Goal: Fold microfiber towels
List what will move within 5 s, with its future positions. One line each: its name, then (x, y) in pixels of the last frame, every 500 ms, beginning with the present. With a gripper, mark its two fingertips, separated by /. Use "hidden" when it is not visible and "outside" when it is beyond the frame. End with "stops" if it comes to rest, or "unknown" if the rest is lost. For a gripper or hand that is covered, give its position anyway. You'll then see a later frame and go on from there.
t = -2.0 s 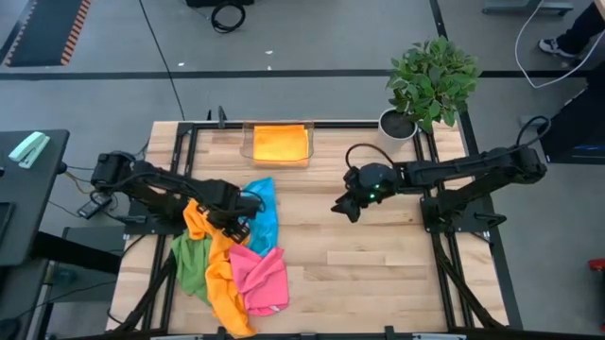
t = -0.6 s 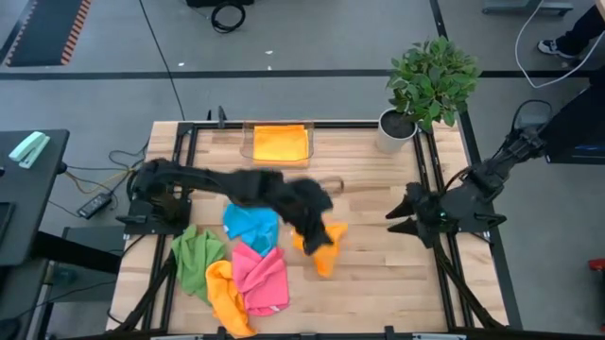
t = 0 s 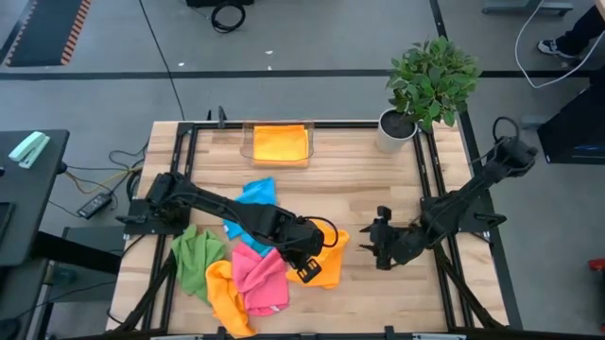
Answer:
orange microfiber towel: (320, 255) (319, 256) (327, 224) (336, 192) (329, 228) (334, 248) (337, 250) (343, 229) (346, 221) stops
robot's left gripper: (304, 262)/(305, 262) (304, 261)/(304, 262) (302, 250)/(303, 251) (295, 183)/(295, 184) (300, 270)/(300, 271) (298, 266)/(300, 276) (304, 241)/(304, 242) (310, 250)/(310, 250) (312, 237)/(312, 237) (312, 243)/(312, 243) (323, 261)/(323, 262)
robot's right gripper: (359, 246)/(360, 232) (346, 244)/(348, 234) (363, 228)/(363, 228) (387, 160)/(387, 160) (383, 260)/(383, 260) (392, 284)/(392, 280) (381, 253)/(381, 252) (378, 208)/(378, 208) (362, 227)/(362, 227) (370, 275)/(370, 275) (364, 248)/(364, 248)

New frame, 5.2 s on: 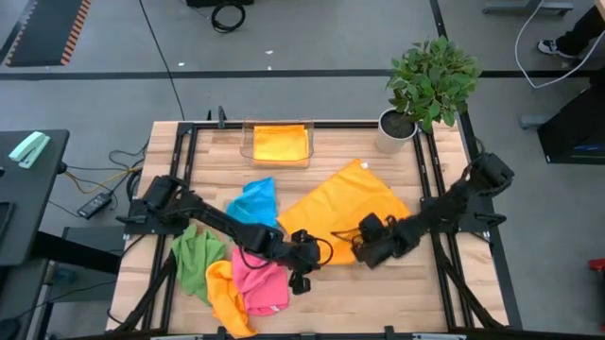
orange microfiber towel: (346, 216) (347, 212) (347, 212) (347, 212) (347, 212) (350, 212) (350, 208) (350, 205) (350, 205) (350, 205) (359, 210)
robot's left gripper: (320, 267)/(320, 267) (321, 268)/(321, 268) (321, 272)/(321, 273) (316, 250)/(311, 260) (321, 243)/(314, 254) (336, 245)/(334, 250) (321, 228)/(322, 228) (325, 230)/(325, 231) (326, 230)/(326, 231) (326, 229)/(326, 233) (310, 239)/(305, 251)
robot's right gripper: (365, 235)/(365, 235) (365, 239)/(365, 239) (373, 255)/(373, 255) (370, 255)/(370, 254) (368, 253)/(369, 253) (370, 252)/(370, 252) (364, 248)/(364, 248) (348, 238)/(351, 235) (340, 240)/(348, 227) (349, 238)/(349, 238) (379, 267)/(379, 267)

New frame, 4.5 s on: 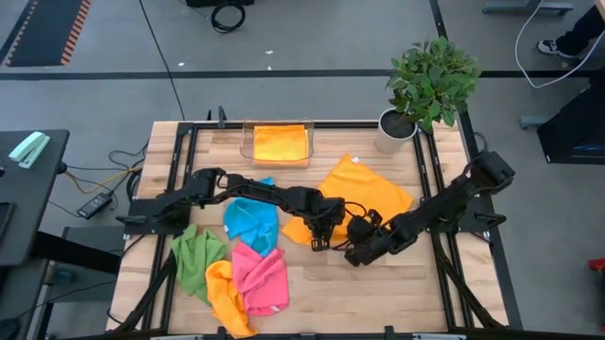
orange microfiber towel: (350, 205) (358, 209) (362, 212) (362, 212) (362, 212) (361, 212) stops
robot's left gripper: (326, 229)/(326, 232) (311, 240)/(305, 251) (329, 220)/(328, 230) (329, 212)/(328, 221) (328, 215)/(327, 224) (327, 219)/(327, 221) (319, 221)/(318, 229) (321, 212)/(323, 225) (321, 219)/(322, 231) (322, 225)/(323, 232) (322, 227)/(323, 229)
robot's right gripper: (347, 236)/(347, 235) (378, 266)/(378, 266) (377, 273)/(377, 273) stops

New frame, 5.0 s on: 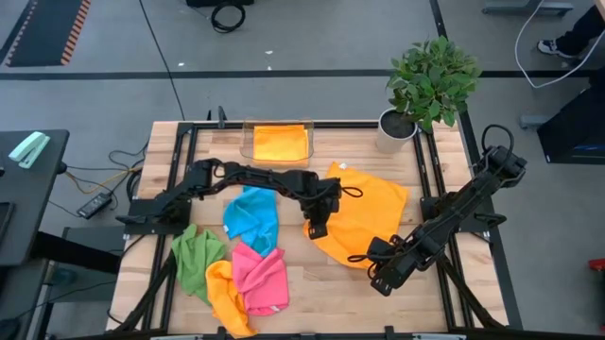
orange microfiber towel: (357, 215) (360, 213) (353, 185) (341, 200) (345, 256) (345, 252) (345, 243) (345, 239) (344, 235) (344, 232) (343, 230)
robot's left gripper: (323, 227)/(323, 229) (327, 225)/(327, 225) (323, 143)/(323, 143) (315, 209)/(315, 210) (309, 292)/(309, 293) (310, 266)/(310, 266) (305, 226)/(305, 226) (307, 216)/(307, 217) (310, 218)/(310, 219) (309, 205)/(309, 205) (300, 206)/(307, 215)
robot's right gripper: (376, 272)/(376, 272) (394, 266)/(394, 266) (399, 170)/(399, 170) (400, 206)/(400, 206) (395, 309)/(395, 309) (394, 262)/(394, 262) (381, 221)/(381, 221) (374, 212)/(374, 212) (378, 213)/(378, 213) (375, 204)/(375, 204) (376, 202)/(382, 194)

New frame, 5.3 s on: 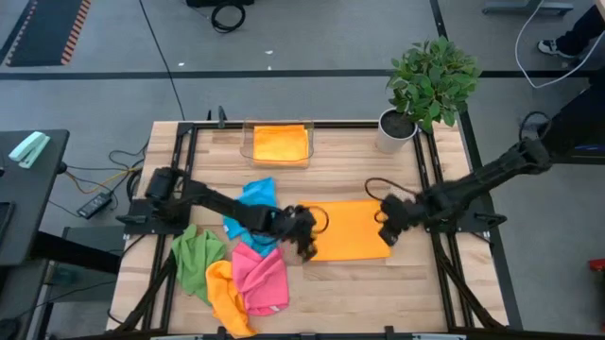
robot's left gripper: (312, 233)/(316, 240) (315, 254)/(315, 255) (320, 242)/(321, 243) (323, 231)/(323, 232) (316, 249)/(316, 249) (327, 228)/(327, 228) (311, 234)/(313, 236) (302, 240)/(312, 246) stops
robot's right gripper: (381, 233)/(384, 230) (390, 253)/(390, 253) (384, 255)/(385, 255) (389, 261)/(389, 261) (381, 221)/(381, 221) (379, 197)/(379, 197) (387, 238)/(387, 238) (366, 204)/(369, 200) (357, 194)/(357, 186) stops

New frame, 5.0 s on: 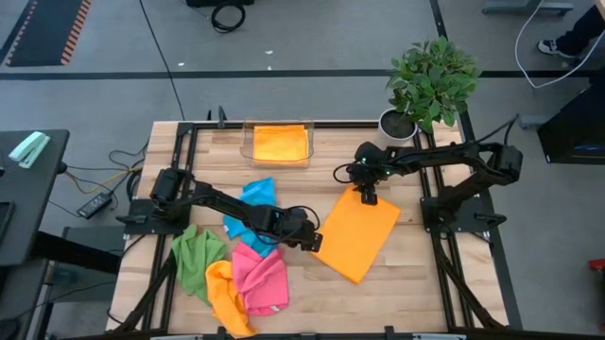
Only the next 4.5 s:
robot's left gripper: (302, 241)/(315, 244) (304, 246)/(313, 249) (310, 249)/(310, 249) (337, 244)/(337, 244) (314, 244)/(314, 244) (312, 244)/(312, 244) (312, 241)/(312, 242) (311, 243)/(311, 243) (321, 254)/(321, 254) (324, 249)/(326, 250)
robot's right gripper: (353, 191)/(353, 184) (353, 188)/(353, 186) (353, 186)/(353, 184) (380, 188)/(380, 186) (369, 189)/(370, 187) (355, 191)/(355, 180) (352, 188)/(351, 181) (362, 185)/(362, 185) (403, 210)/(403, 210) (402, 214)/(402, 214)

